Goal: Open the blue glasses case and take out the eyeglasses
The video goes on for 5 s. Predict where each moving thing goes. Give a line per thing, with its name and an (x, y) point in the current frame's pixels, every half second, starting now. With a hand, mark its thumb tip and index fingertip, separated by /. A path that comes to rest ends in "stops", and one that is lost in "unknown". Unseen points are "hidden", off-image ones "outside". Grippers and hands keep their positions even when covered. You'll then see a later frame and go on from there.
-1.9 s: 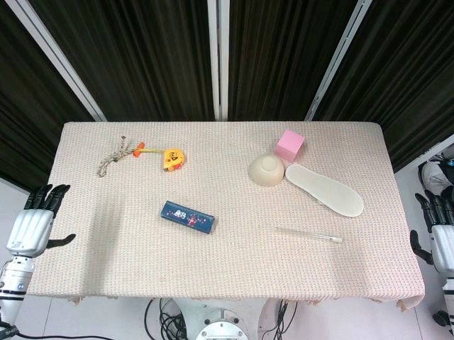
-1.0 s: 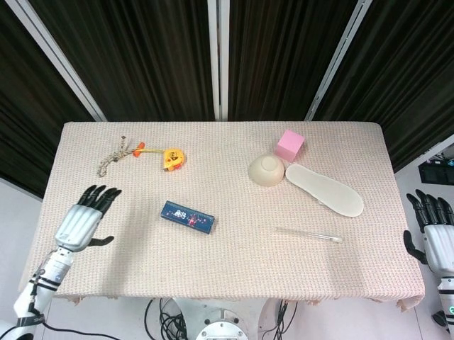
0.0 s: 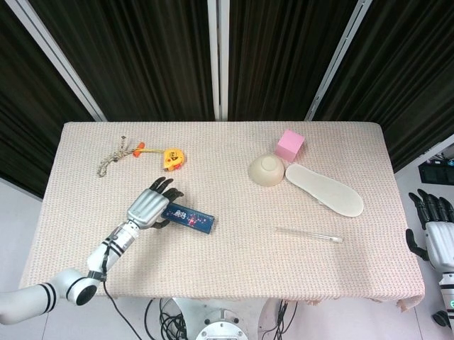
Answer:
blue glasses case: (187, 217) (187, 217) (189, 216) (189, 217) (192, 219) (195, 213) (195, 213) (194, 213) (194, 213) (192, 213) (179, 211)
left robot hand: (170, 220)/(183, 194) (172, 222)/(187, 196) (174, 217)/(184, 202) (173, 219)/(179, 205) (172, 225)/(179, 216) (175, 208)/(178, 201) (181, 206)/(189, 191) (193, 233)/(212, 214) (206, 246)/(232, 229) (209, 235)/(234, 218) (199, 223)/(219, 201)

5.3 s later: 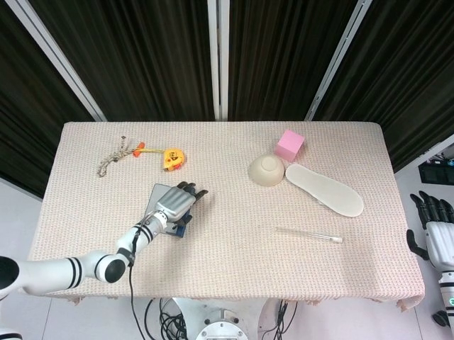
blue glasses case: (169, 210) (168, 211) (164, 215) (156, 226) (155, 237) (156, 244) (156, 244) (156, 244) (156, 243) (153, 241) (155, 235)
wire-frame eyeglasses: (180, 212) (180, 211) (175, 212) (162, 217) (155, 225) (152, 231) (152, 231) (152, 231) (152, 230) (151, 229) (154, 222)
left robot hand: (192, 217)/(208, 191) (192, 216)/(205, 185) (183, 213)/(194, 183) (164, 214)/(173, 185) (153, 222)/(162, 193) (149, 228)/(157, 196) (149, 228)/(158, 192) (157, 231)/(159, 208) (158, 227)/(157, 213) (155, 225)/(156, 215) (156, 220)/(159, 210)
right robot hand: (409, 229)/(411, 194) (410, 229)/(411, 194) (408, 229)/(409, 192) (403, 226)/(403, 190) (397, 225)/(396, 190) (394, 224)/(393, 189) (398, 223)/(397, 187) (402, 223)/(402, 187) stops

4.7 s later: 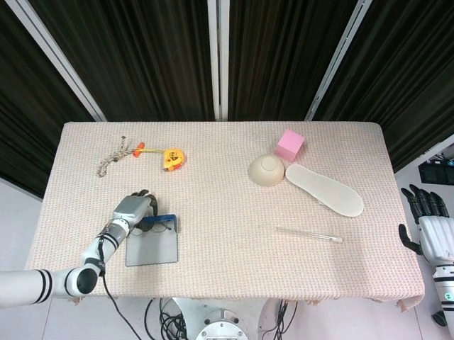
blue glasses case: (151, 240) (157, 231) (163, 222) (167, 216) stops
wire-frame eyeglasses: (150, 227) (157, 219) (163, 215) (162, 222) (158, 227) (157, 227) (157, 227) (156, 226) (155, 227) (156, 229) (166, 231)
left robot hand: (153, 225)/(155, 215) (159, 217)/(162, 207) (165, 208)/(168, 198) (169, 203)/(172, 194) (169, 205)/(174, 180) (164, 215)/(173, 178) (157, 228)/(165, 198) (156, 231)/(161, 212) (156, 229)/(157, 219) (156, 232)/(156, 226) (164, 236)/(164, 229)

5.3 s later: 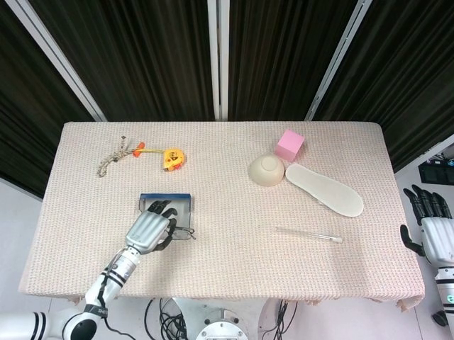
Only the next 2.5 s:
wire-frame eyeglasses: (175, 232) (201, 253) (209, 261) stops
left robot hand: (172, 237)/(172, 231) (197, 254)/(200, 248) (204, 264)/(218, 248) (190, 248)/(208, 215) (114, 226)/(115, 184) (80, 225)/(75, 181)
right robot hand: (403, 225)/(404, 188) (408, 226)/(410, 190) (410, 227)/(413, 190) (409, 226)/(411, 190) (400, 227)/(401, 190) (401, 229)/(403, 193)

